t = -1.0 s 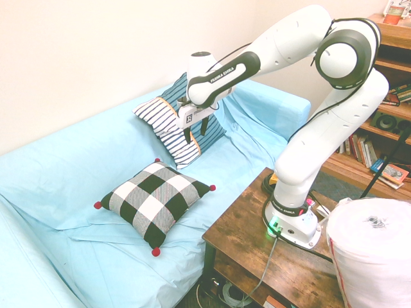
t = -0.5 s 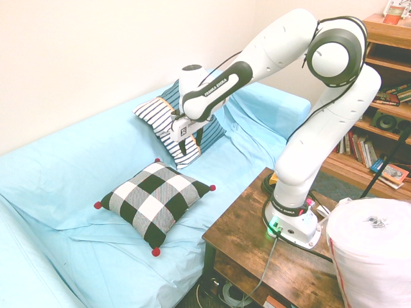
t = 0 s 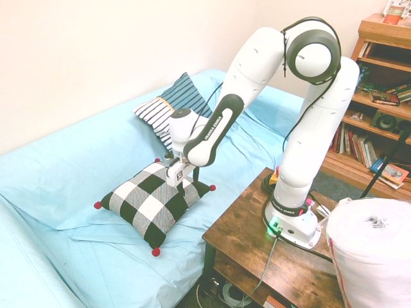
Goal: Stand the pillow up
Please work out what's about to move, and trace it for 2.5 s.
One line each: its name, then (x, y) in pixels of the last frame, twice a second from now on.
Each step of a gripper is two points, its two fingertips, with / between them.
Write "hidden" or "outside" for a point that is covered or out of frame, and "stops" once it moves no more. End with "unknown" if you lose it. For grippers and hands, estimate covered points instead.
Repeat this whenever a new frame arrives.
black and white checkered pillow: (154, 201) (154, 201) (153, 201) (144, 198) (133, 182) (116, 168)
robot gripper: (183, 196)/(195, 184) (192, 227)/(203, 211) (182, 232)/(194, 218) (167, 223)/(180, 209) (142, 189)/(157, 178) (115, 151)/(131, 142)

